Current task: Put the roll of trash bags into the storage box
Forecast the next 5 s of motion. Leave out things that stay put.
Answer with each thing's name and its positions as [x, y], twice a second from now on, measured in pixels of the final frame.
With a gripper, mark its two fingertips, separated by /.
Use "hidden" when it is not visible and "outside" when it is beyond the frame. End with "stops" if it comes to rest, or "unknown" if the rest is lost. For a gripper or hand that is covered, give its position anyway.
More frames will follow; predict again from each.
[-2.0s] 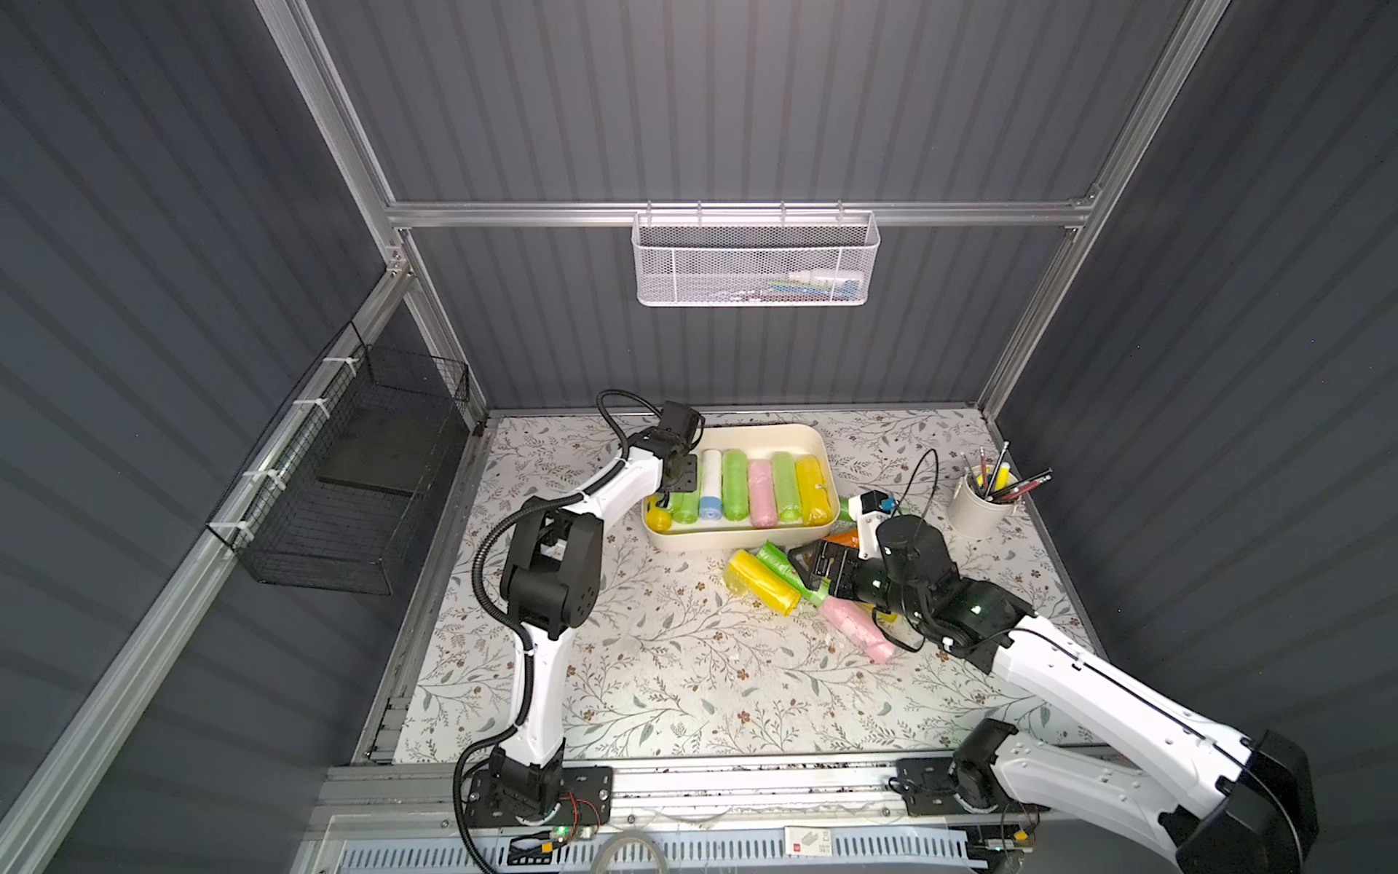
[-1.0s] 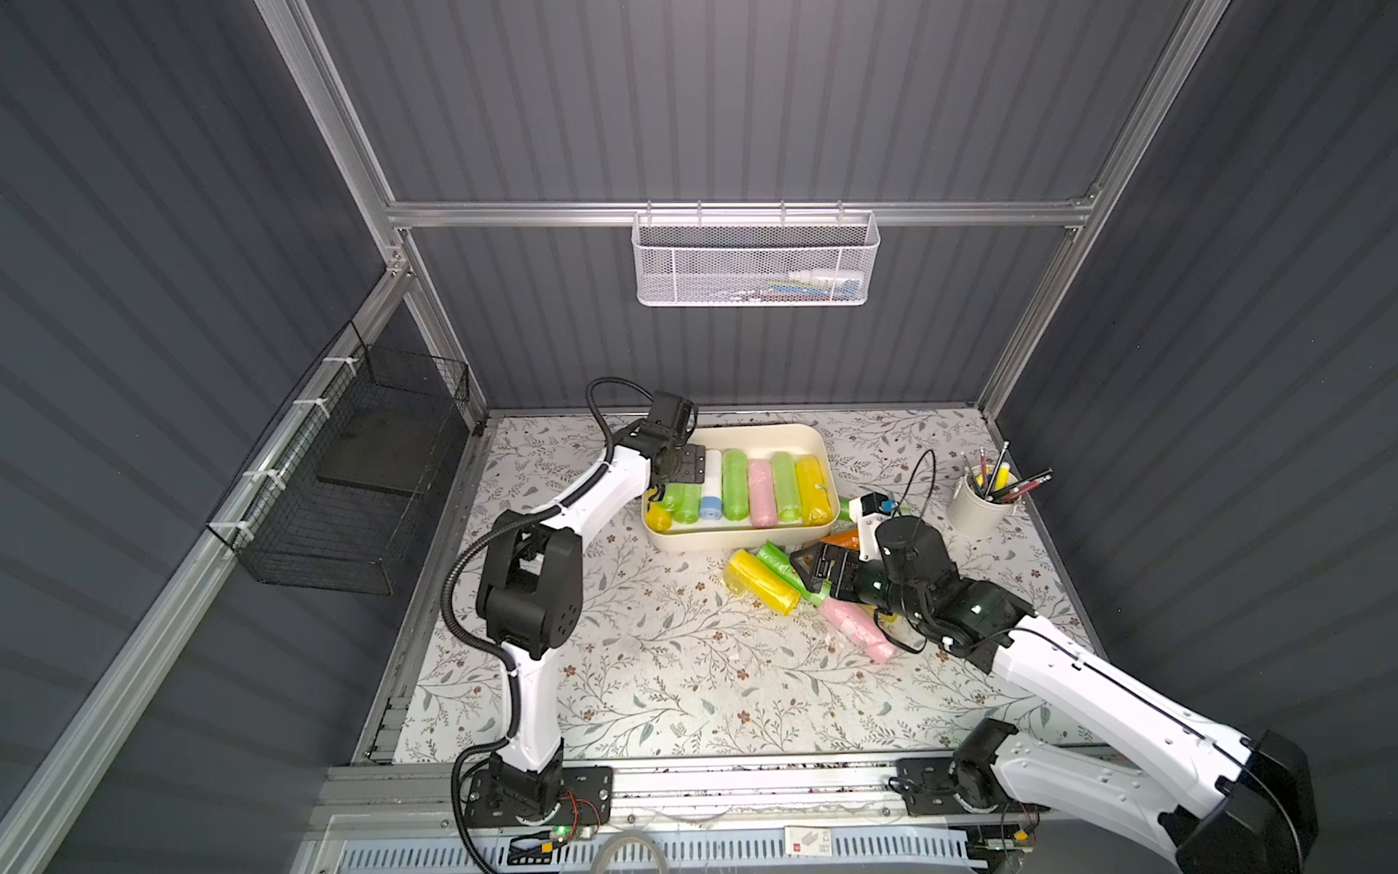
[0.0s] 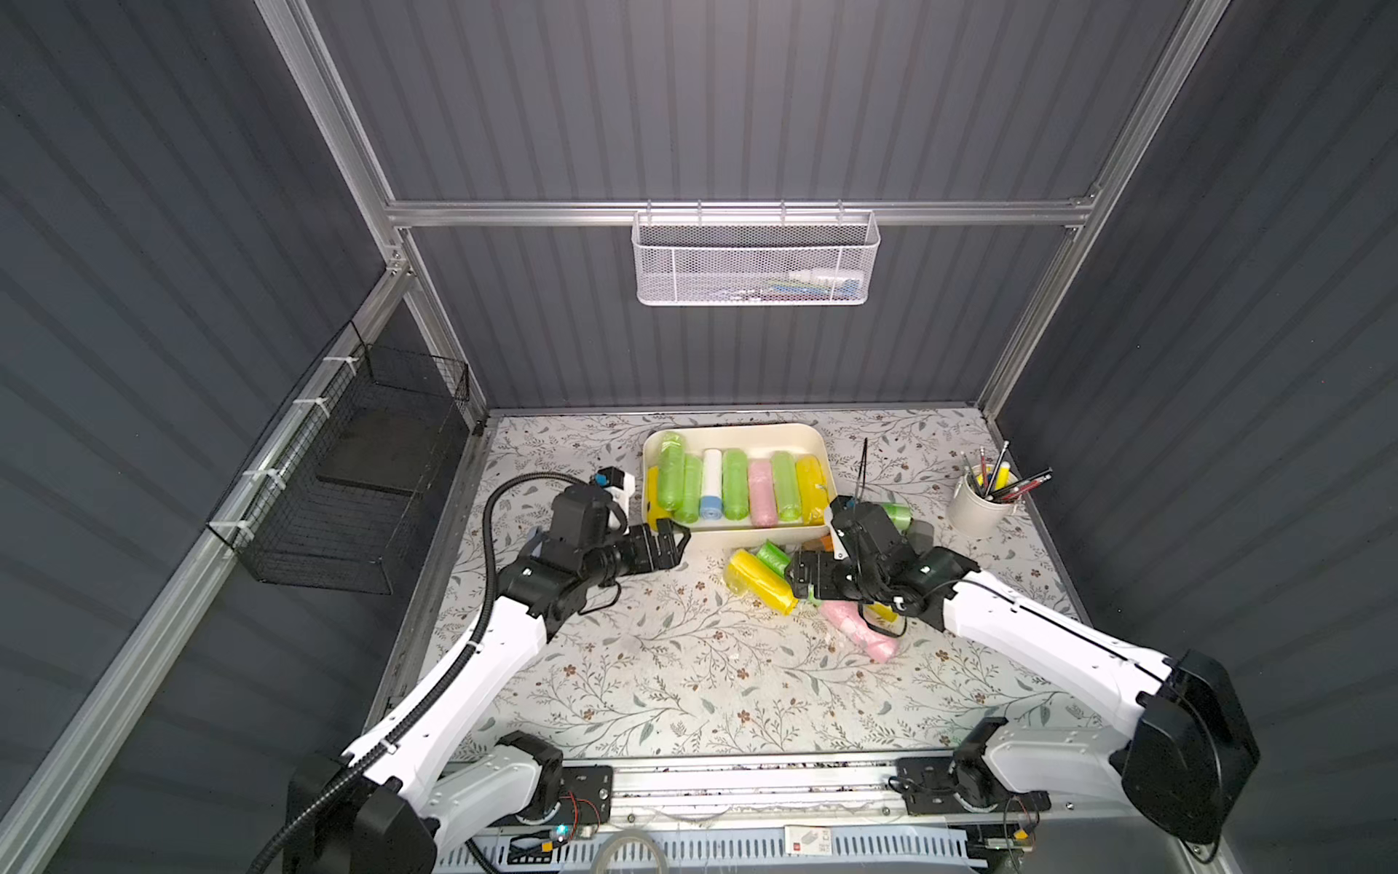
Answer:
robot's left gripper: [640, 542]/[688, 534] [641, 578]/[687, 567] [644, 579]/[688, 566] [639, 571]/[684, 557] [643, 571]/[687, 555] stops
robot's right gripper: [786, 573]/[834, 573] [762, 570]/[804, 570] [751, 573]/[783, 569] [747, 575]/[774, 570] [745, 574]/[769, 569] [748, 579]/[772, 573] stops

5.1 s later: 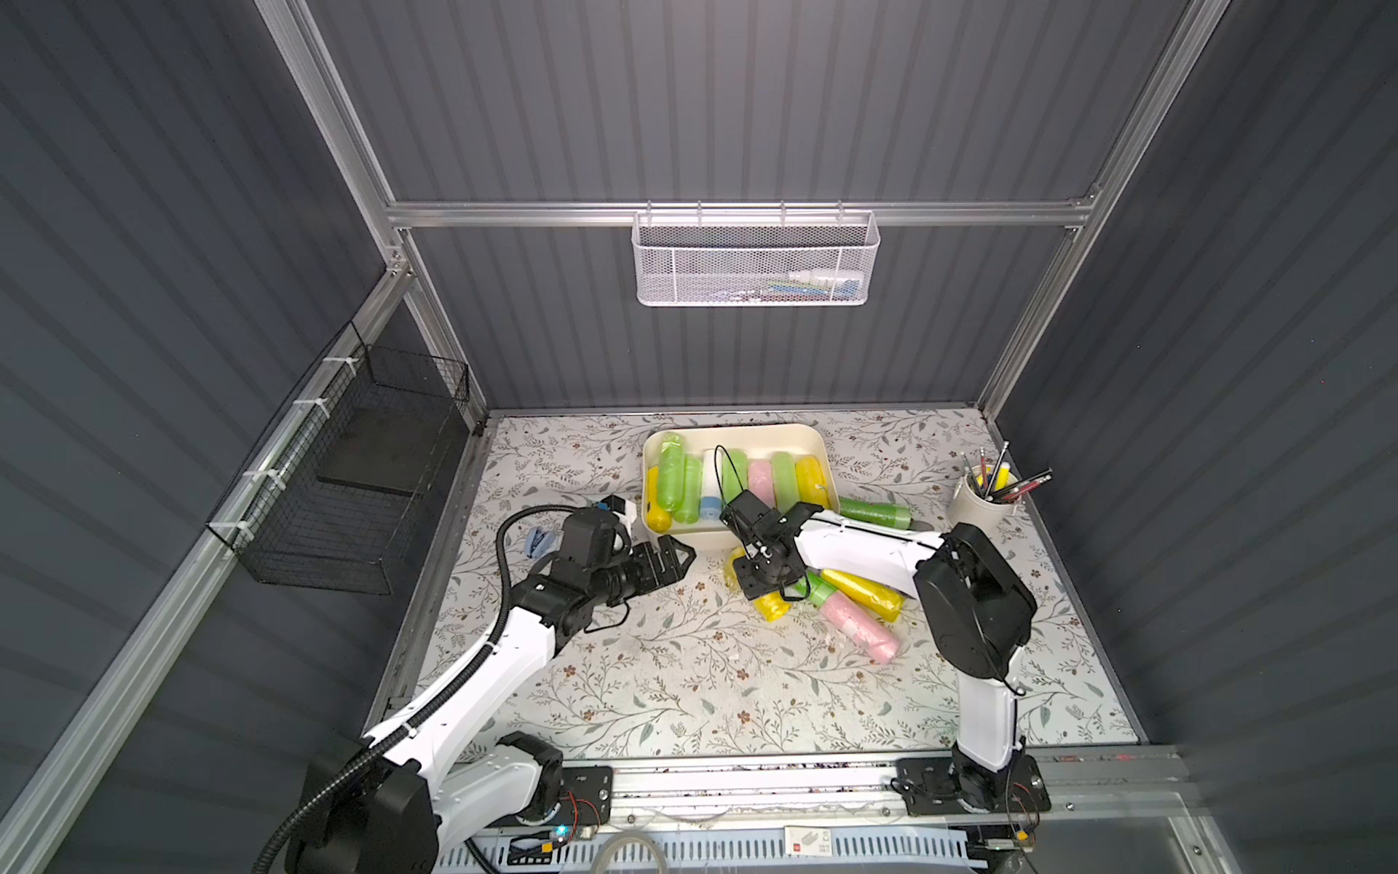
yellow trash bag roll: [758, 583] [756, 574] [755, 566] [754, 564] [743, 546] [721, 492] [716, 476] [709, 467] stops
robot's right gripper: [745, 585]/[765, 577] [743, 576]/[762, 570] [740, 567]/[759, 563] [740, 566]/[759, 562] [731, 549]/[750, 545] [709, 494]/[727, 491] [706, 471]/[722, 472] [700, 464]/[714, 467] [696, 465]/[710, 469] [684, 463]/[706, 471] [688, 451]/[717, 461]

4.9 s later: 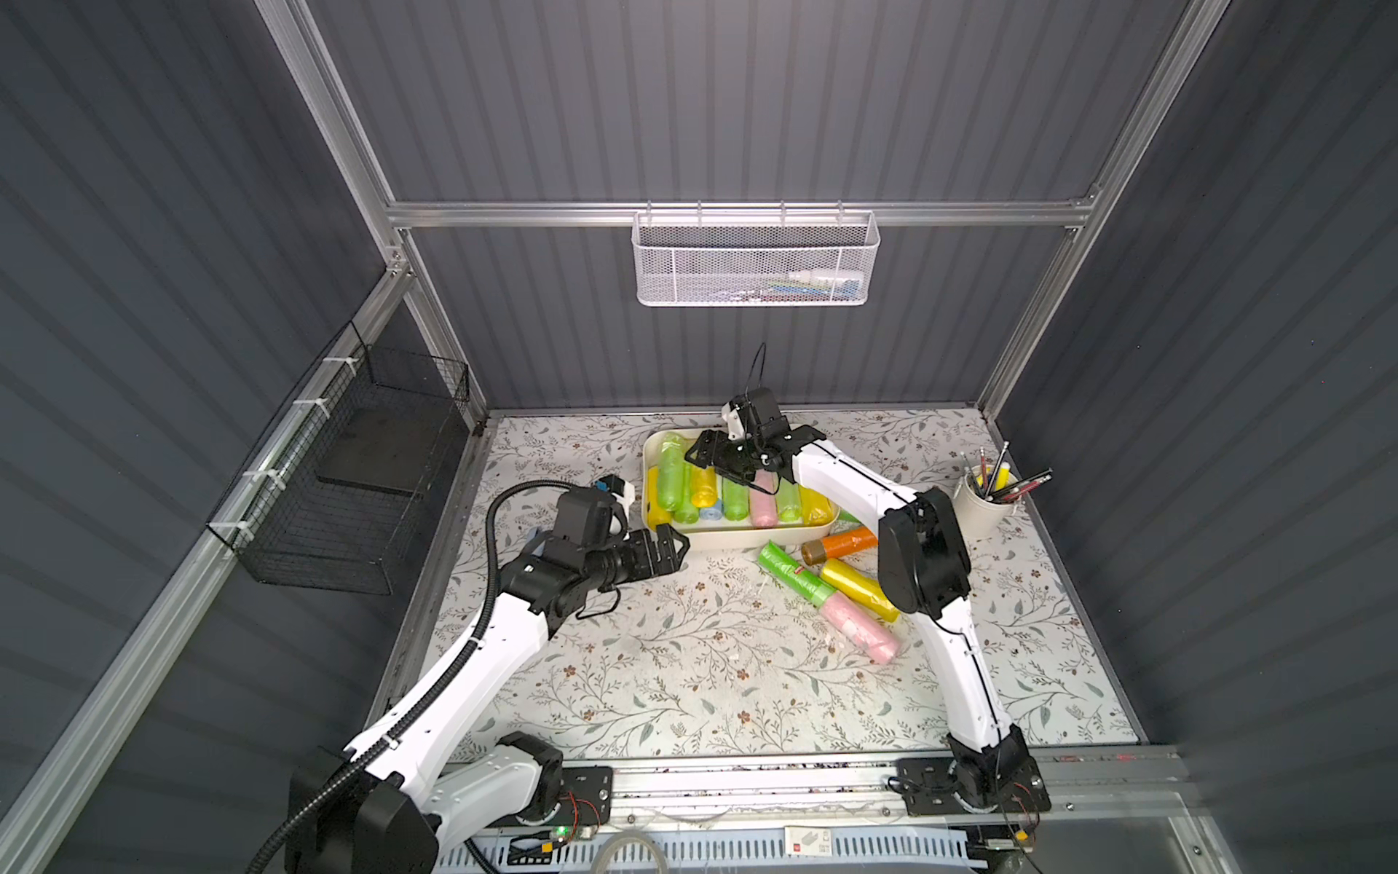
robot's left gripper: [639, 555]/[687, 543] [641, 551]/[689, 541] [663, 541]/[711, 535] [713, 555]/[761, 556] [700, 549]/[750, 549] [701, 564]/[750, 562] [709, 551]/[759, 551] [704, 546]/[754, 549] [701, 549]/[752, 553] [695, 560]/[746, 564] [693, 568]/[744, 569]
robot's right gripper: [686, 456]/[712, 466] [705, 421]/[746, 430] [786, 464]/[837, 467] [856, 563]/[906, 569] [857, 597]/[906, 610] [855, 605]/[899, 616] [845, 614]/[888, 621] [835, 622]/[879, 619] [829, 625]/[871, 617] stops

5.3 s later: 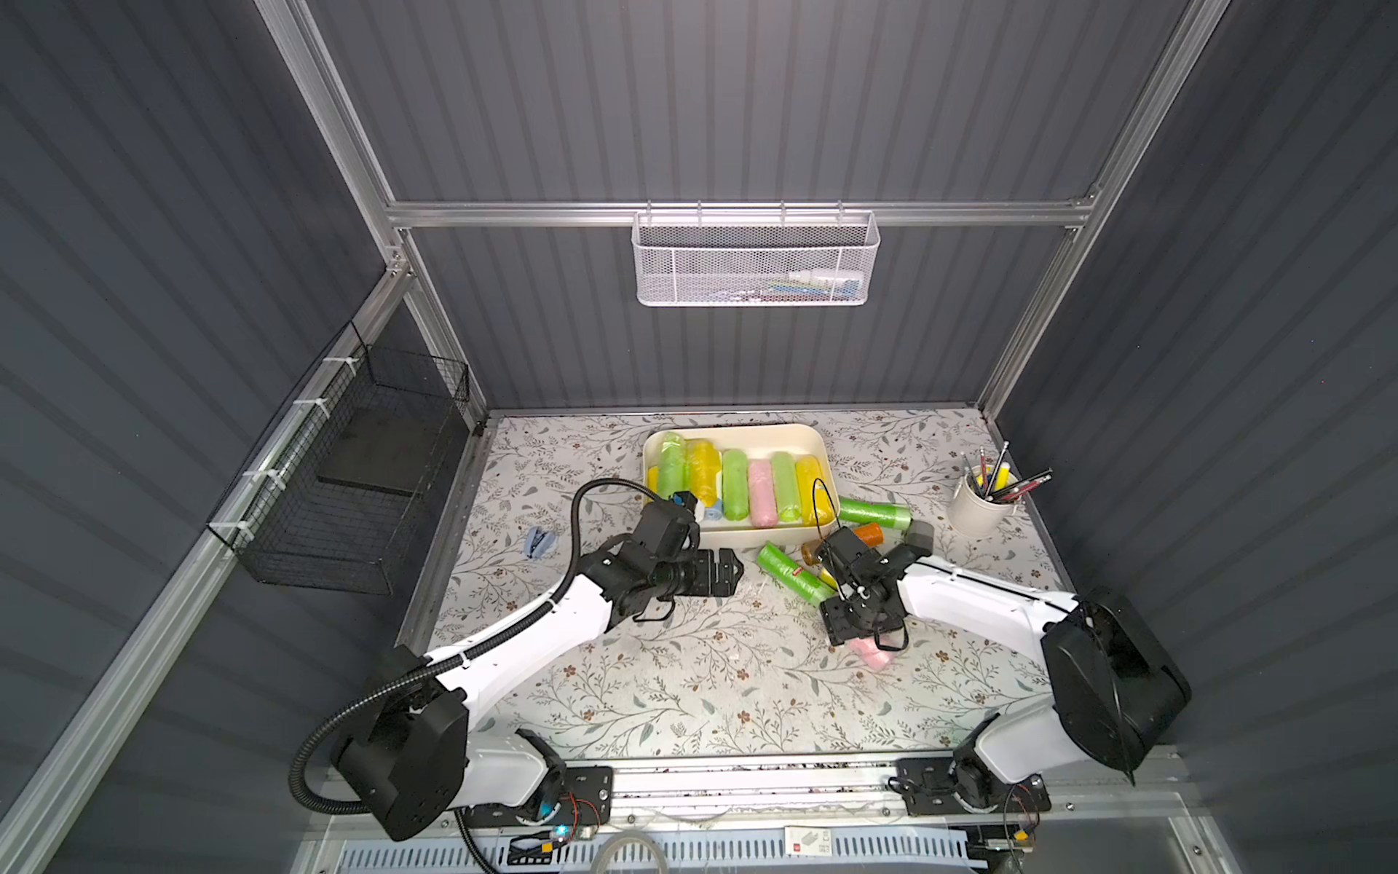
pink trash bag roll: [859, 631] [856, 633] [854, 635] [851, 636] [846, 635] [839, 627] [832, 611] [825, 586] [808, 543] [786, 512] [771, 483]
robot's right gripper: [829, 628]/[864, 619] [833, 636]/[866, 629] [837, 633]/[860, 629] [830, 627]/[853, 625] [824, 624]/[846, 622] [817, 617]/[838, 617] [811, 605]/[831, 605] [810, 581]/[829, 582] [793, 536]/[811, 538] [771, 505]/[789, 506] [758, 475]/[775, 476]

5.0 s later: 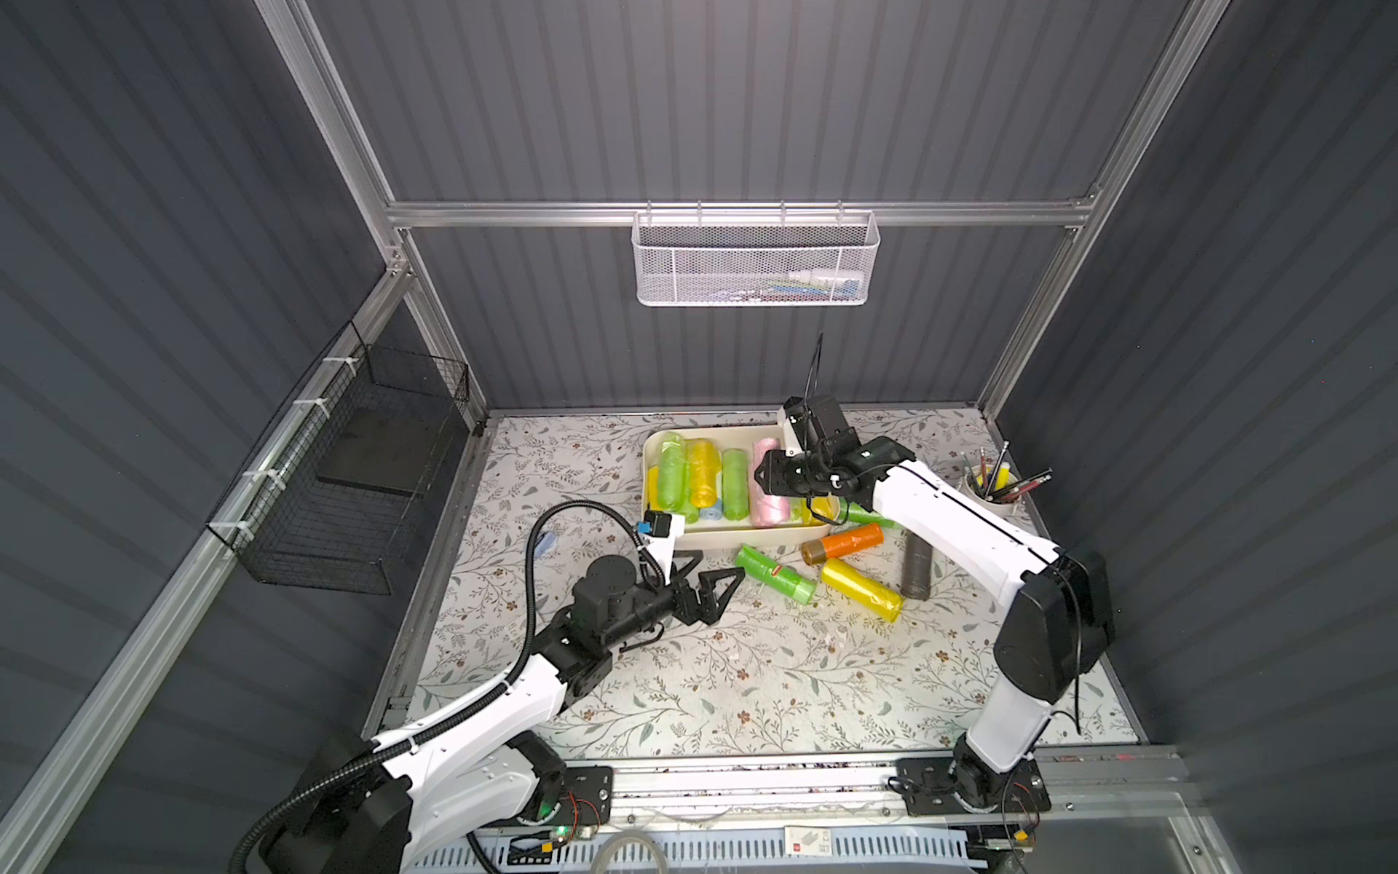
pink trash bag roll: [771, 483] [758, 466] [742, 462] [732, 462] stops
robot's left gripper: [704, 555]/[743, 573] [708, 549]/[748, 564] [707, 545]/[748, 557] [700, 548]/[742, 557] [699, 545]/[743, 554] [699, 545]/[742, 554] [698, 546]/[742, 555] [699, 545]/[742, 554] [690, 543]/[736, 552] stops
robot's right gripper: [758, 475]/[775, 476] [744, 462]/[761, 463] [728, 454]/[744, 457] [722, 458]/[736, 462] [714, 453]/[727, 459] [715, 455]/[728, 461] [710, 455]/[729, 466] [714, 444]/[746, 461] [749, 404]/[787, 419] [826, 426]/[873, 437] [825, 506]/[875, 513]

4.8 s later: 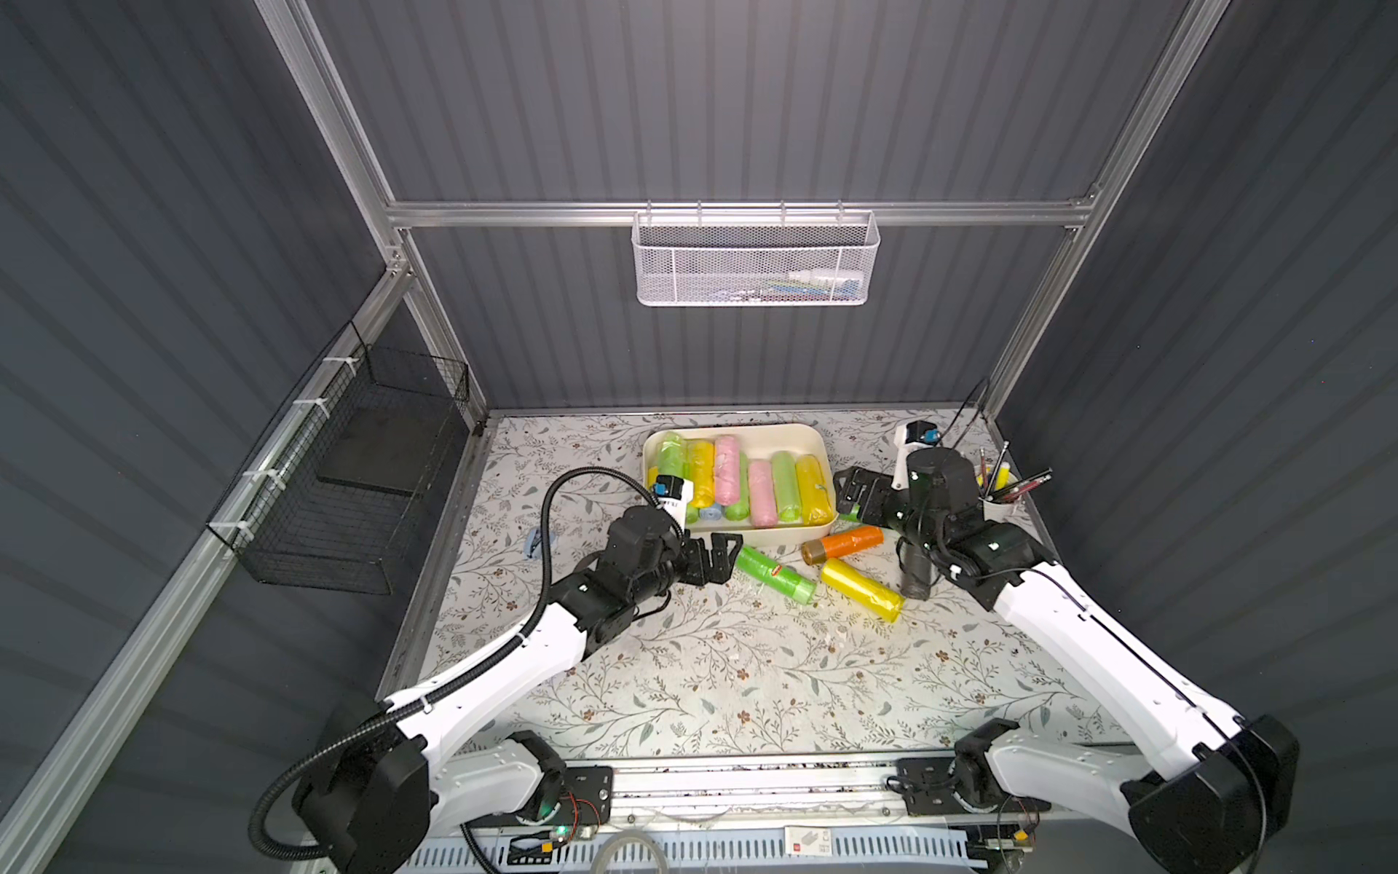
robot's left gripper: [691, 534]/[741, 540] [682, 533]/[730, 532] [655, 529]/[696, 516] [646, 543]/[675, 519] [646, 544]/[675, 520] [643, 547]/[672, 522] [637, 549]/[668, 525] [637, 550]/[668, 526] [637, 551]/[668, 526] [637, 561]/[668, 536] [635, 564]/[668, 541]
robot's right gripper: [838, 477]/[888, 488] [799, 540]/[850, 538] [778, 576]/[822, 567] [763, 576]/[802, 564] [763, 579]/[796, 565] [760, 579]/[792, 565] [759, 582]/[789, 568] [758, 583]/[786, 570] [758, 583]/[780, 573] [758, 578]/[777, 571] [754, 565]/[773, 559]

